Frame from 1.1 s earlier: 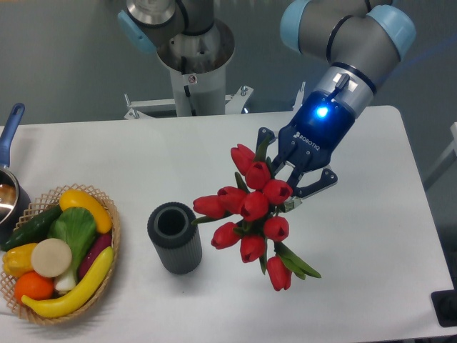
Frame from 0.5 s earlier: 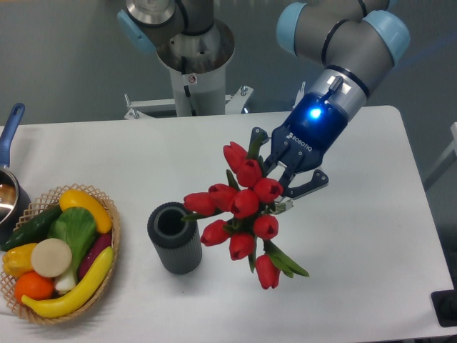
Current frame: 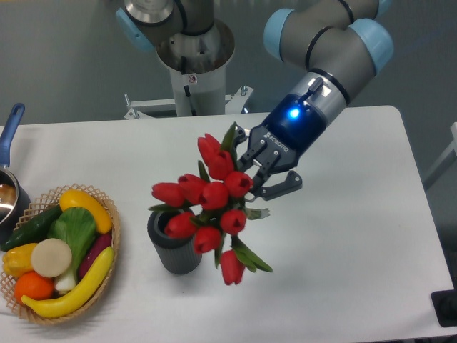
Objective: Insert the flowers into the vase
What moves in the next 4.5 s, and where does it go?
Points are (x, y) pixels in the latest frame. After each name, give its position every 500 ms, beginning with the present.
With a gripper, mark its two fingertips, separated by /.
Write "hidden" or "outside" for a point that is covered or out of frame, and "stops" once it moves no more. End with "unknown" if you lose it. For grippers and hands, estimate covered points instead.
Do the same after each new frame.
red tulip bouquet: (211, 204) (154, 174) (114, 167) (127, 186) (140, 205) (151, 215) (160, 219) (169, 222) stops
gripper: (231, 211)/(216, 197) (182, 187)/(169, 171) (132, 182)/(122, 164) (135, 190)/(125, 174) (154, 211)/(143, 194) (167, 225)/(154, 206) (184, 237)/(158, 200) (217, 236)/(190, 203) (295, 206)/(262, 182) (372, 136)/(335, 120)

